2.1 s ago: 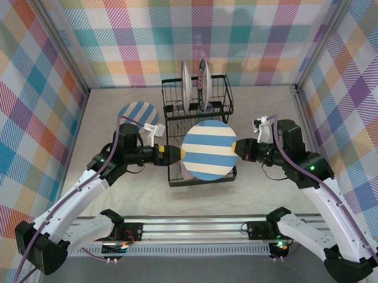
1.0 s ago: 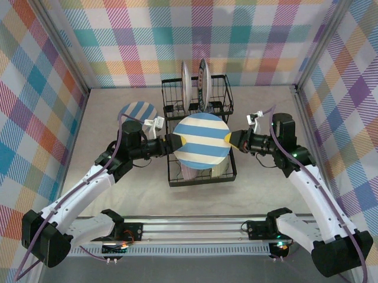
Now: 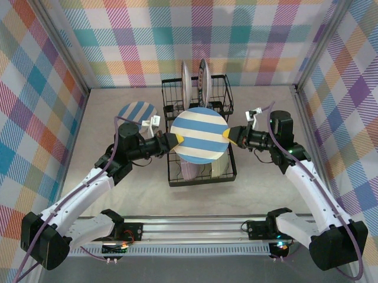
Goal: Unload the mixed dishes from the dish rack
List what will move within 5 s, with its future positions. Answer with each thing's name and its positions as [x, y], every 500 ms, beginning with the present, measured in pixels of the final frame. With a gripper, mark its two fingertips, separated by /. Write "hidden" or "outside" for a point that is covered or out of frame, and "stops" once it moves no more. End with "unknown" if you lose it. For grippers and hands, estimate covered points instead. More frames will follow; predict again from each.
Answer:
blue and cream striped plate: [200, 136] [198, 133] [171, 103] [143, 73] [136, 82] [135, 101] [134, 115] [136, 116] stops
robot's left gripper: [183, 140]/[183, 140] [181, 138]/[181, 137] [167, 116]/[168, 116] [133, 83]/[133, 82] [113, 99]/[113, 99] [122, 115]/[122, 115] [126, 121]/[126, 120] [127, 123]/[127, 123] [127, 124]/[127, 117] [125, 129]/[127, 115] [121, 132]/[126, 115]
robot's right gripper: [223, 134]/[223, 134] [222, 129]/[228, 136] [227, 131]/[232, 133] [229, 139]/[234, 137] [225, 144]/[229, 142] [226, 151]/[229, 148] [224, 154]/[229, 153] [223, 151]/[228, 152] stops

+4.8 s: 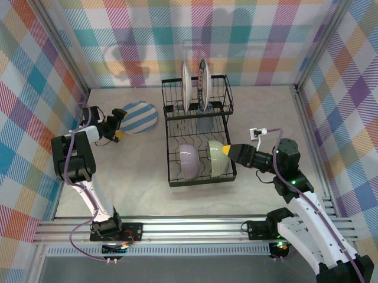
robot's left gripper: [122, 132]/[126, 115] [121, 129]/[126, 112] [125, 127]/[130, 110] [118, 120]/[124, 103] [133, 132]/[146, 122] [145, 150]/[157, 146] [147, 152]/[160, 150] [148, 153]/[160, 151] [148, 154]/[161, 151] [151, 161]/[155, 158] [160, 162]/[160, 162]
robot's right gripper: [223, 149]/[228, 151] [224, 149]/[229, 152] [225, 151]/[230, 154] [226, 144]/[235, 147] [227, 112]/[244, 114] [198, 90]/[222, 88] [199, 85]/[219, 82] [200, 84]/[214, 83] [204, 81]/[212, 81] [207, 80]/[210, 80] [209, 79]/[211, 79]

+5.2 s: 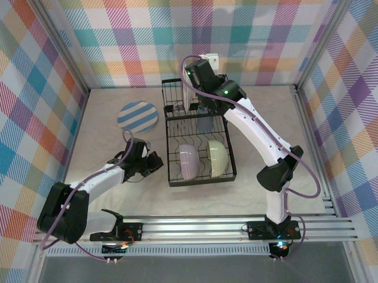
white plate with green lettered rim: hidden hidden [209, 77] [219, 78] [236, 84] [237, 112] [231, 143] [220, 145] [209, 146] [200, 148] [200, 146]
robot's left gripper: [163, 164]/[163, 164] [171, 166]/[171, 166] [170, 161]/[170, 161] [166, 160]/[166, 160] [147, 152]/[160, 149] [145, 154]/[162, 155] [154, 164]/[166, 168] [166, 161]/[176, 162] [173, 153]/[185, 152] [173, 148]/[183, 146] [176, 146]/[182, 144]
robot's right gripper: [209, 79]/[211, 79] [211, 78]/[213, 78] [218, 77]/[219, 76] [228, 74]/[230, 74] [252, 80]/[253, 80] [262, 109]/[263, 109] [256, 138]/[257, 138] [238, 158]/[239, 158] [227, 151]/[228, 151] [222, 142]/[223, 143] [222, 142]/[223, 142]

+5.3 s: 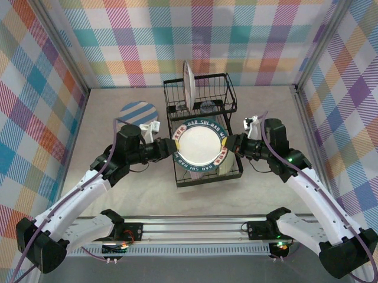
white plate with green lettered rim: [200, 145] [198, 144] [197, 144] [184, 142] [165, 140] [147, 129] [132, 110] [131, 104] [136, 108] [137, 111] [138, 113]
robot's left gripper: [177, 147]/[180, 146] [178, 147]/[178, 146] [176, 148]/[176, 148] [163, 148]/[164, 148] [137, 149]/[138, 149] [129, 140]/[129, 140] [116, 122]/[117, 121] [120, 115]/[120, 115] [125, 121]/[125, 120] stops
robot's right gripper: [223, 142]/[223, 142] [222, 141]/[222, 142] [219, 138]/[227, 143] [226, 147]/[238, 147] [226, 159]/[237, 152] [224, 165]/[234, 155] [225, 169]/[234, 157] [225, 169]/[234, 158] [225, 170]/[234, 160] [226, 173]/[233, 166] [226, 174]/[232, 167]

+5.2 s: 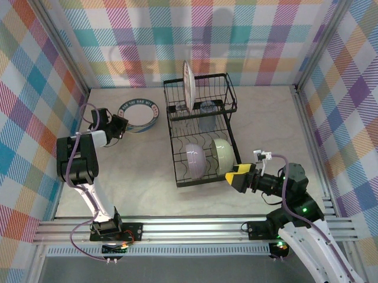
robot's left gripper: [127, 123]/[127, 122] [124, 124]/[126, 120] [121, 126]/[126, 114] [118, 130]/[126, 113] [112, 134]/[123, 118] [106, 131]/[118, 114] [128, 128]/[143, 116] [136, 155]/[150, 149] [138, 159]/[151, 157] [140, 159]/[153, 157] [150, 169]/[155, 165]
robot's right gripper: [226, 175]/[233, 168] [227, 175]/[233, 168] [227, 175]/[233, 169] [228, 175]/[235, 169] [229, 175]/[236, 170] [230, 172]/[238, 167] [227, 155]/[238, 152] [218, 123]/[233, 123] [196, 101]/[216, 99] [182, 93]/[202, 88] [181, 92]/[200, 87]

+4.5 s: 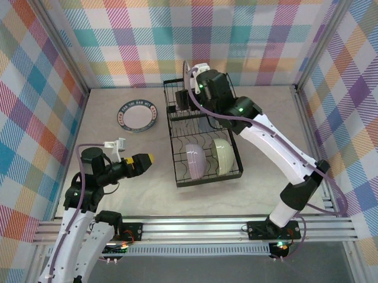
white plate with orange sunburst: [189, 86] [189, 86] [189, 86] [190, 86] [191, 85] [191, 85] [191, 83] [196, 79] [207, 81] [228, 104] [242, 119]
lavender bowl: [196, 162] [196, 162] [196, 162] [199, 161] [201, 160] stops
robot's left gripper: [141, 160]/[153, 157] [151, 169]/[156, 165] [163, 168]/[166, 167] [173, 168]/[175, 167] [175, 167]/[177, 166] [175, 167]/[178, 166] [178, 167]/[180, 166] [177, 168]/[180, 166] [169, 167]/[177, 163] [148, 162]/[166, 157] [159, 164]/[174, 166]
robot's right gripper: [182, 93]/[202, 88] [182, 91]/[200, 86] [182, 91]/[199, 86] [184, 91]/[200, 86] [187, 90]/[199, 87] [192, 88]/[198, 86] [200, 82]/[202, 82] [201, 78]/[203, 78] [220, 73]/[222, 73] [252, 91]/[254, 91] [257, 129]/[258, 129]

